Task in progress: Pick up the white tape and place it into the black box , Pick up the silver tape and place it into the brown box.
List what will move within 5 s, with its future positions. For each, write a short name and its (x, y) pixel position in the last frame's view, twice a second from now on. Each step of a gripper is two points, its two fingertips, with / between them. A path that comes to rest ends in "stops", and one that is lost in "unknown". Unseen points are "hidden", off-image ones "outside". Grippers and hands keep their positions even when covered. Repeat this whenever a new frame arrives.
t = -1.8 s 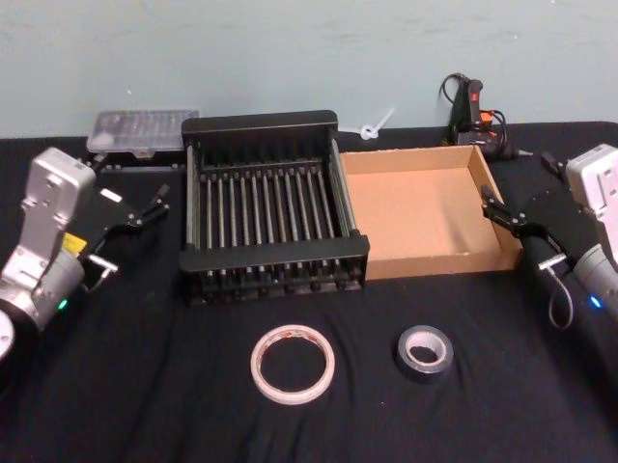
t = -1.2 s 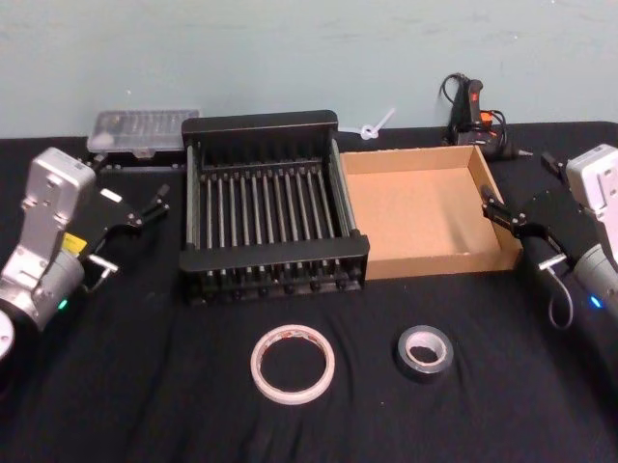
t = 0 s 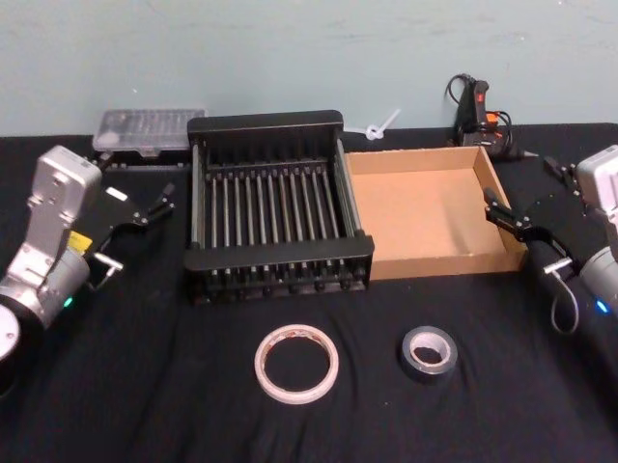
silver tape roll: (426, 354) (426, 354) (426, 354) (426, 354) (426, 354) (426, 354) (426, 354) (426, 354) (426, 354) (428, 350) (432, 331)
robot's right gripper: (487, 188)/(544, 162) (472, 211)/(525, 184) (445, 249)/(494, 221) (427, 305)/(471, 273) (420, 333)/(461, 300) (421, 340)/(462, 305) (421, 342)/(461, 307) (419, 344)/(459, 309) (420, 343)/(457, 310) (429, 334)/(449, 317) (438, 330)/(445, 323)

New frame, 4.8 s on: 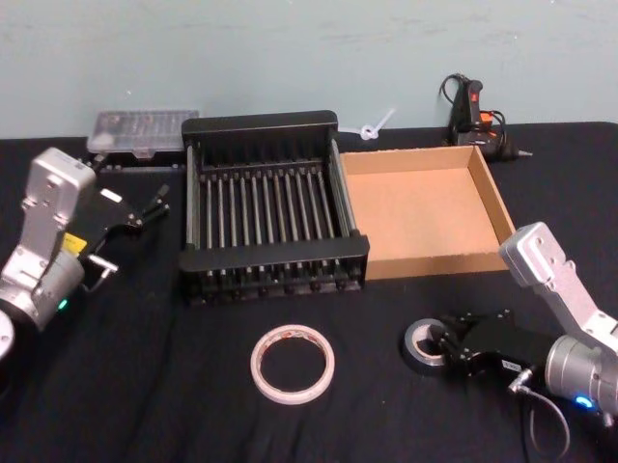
silver tape roll: (430, 347) (435, 306) (441, 265) (446, 224) (445, 187) (429, 179) (422, 191) (420, 200) stops
robot's right gripper: (438, 330)/(445, 323) (437, 323)/(444, 317) (442, 269)/(450, 263) (460, 204)/(468, 198) (456, 168)/(465, 164) (437, 162)/(445, 158) (431, 165)/(439, 162) (422, 167)/(445, 157) (412, 171)/(455, 154) (411, 172)/(457, 153) (416, 179)/(462, 157)

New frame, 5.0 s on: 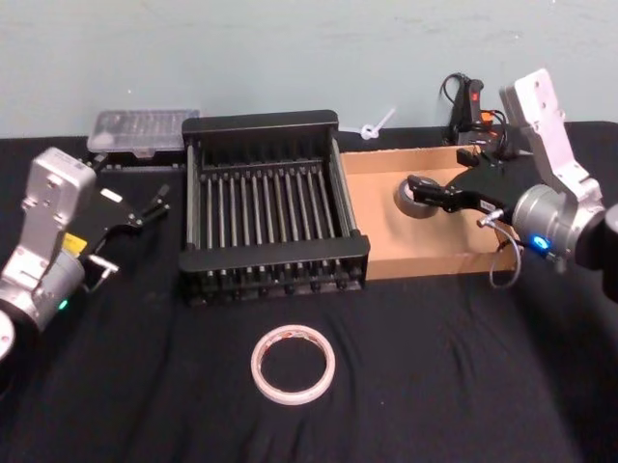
robot's right gripper: (416, 179)/(462, 157) (417, 219)/(459, 186) (406, 285)/(442, 245) (365, 325)/(395, 279) (323, 337)/(350, 288) (301, 343)/(325, 293) (291, 355)/(313, 305) (290, 360)/(312, 311) (290, 358)/(313, 310) (291, 356)/(311, 313) (296, 344)/(307, 323)

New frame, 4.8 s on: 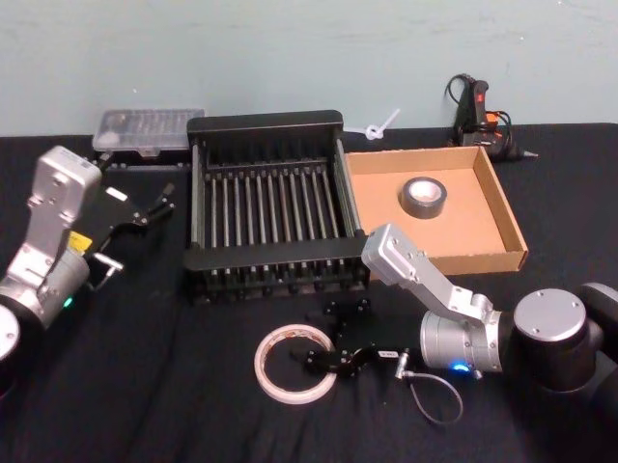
white tape roll: (294, 365) (295, 368) (301, 370) (307, 356) (314, 320) (308, 254) (298, 231) (288, 209) (278, 186) (283, 213) (292, 226)
robot's right gripper: (294, 349)/(308, 319) (302, 337)/(306, 330) (303, 336)/(305, 330) (309, 323)/(312, 317) (319, 283)/(322, 277) (320, 219)/(323, 213) (318, 171)/(323, 167) (308, 158)/(313, 154) (301, 163)/(306, 160) (296, 164)/(308, 156) (285, 170)/(316, 150)

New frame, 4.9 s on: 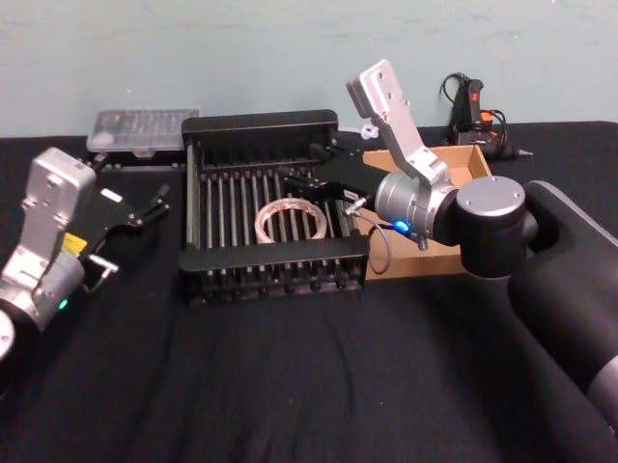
robot's right gripper: (286, 169)/(315, 151) (280, 173)/(322, 147) (287, 174)/(329, 147) (326, 167)/(369, 139) (397, 162)/(445, 136) (436, 160)/(488, 137) (448, 154)/(502, 135) stops

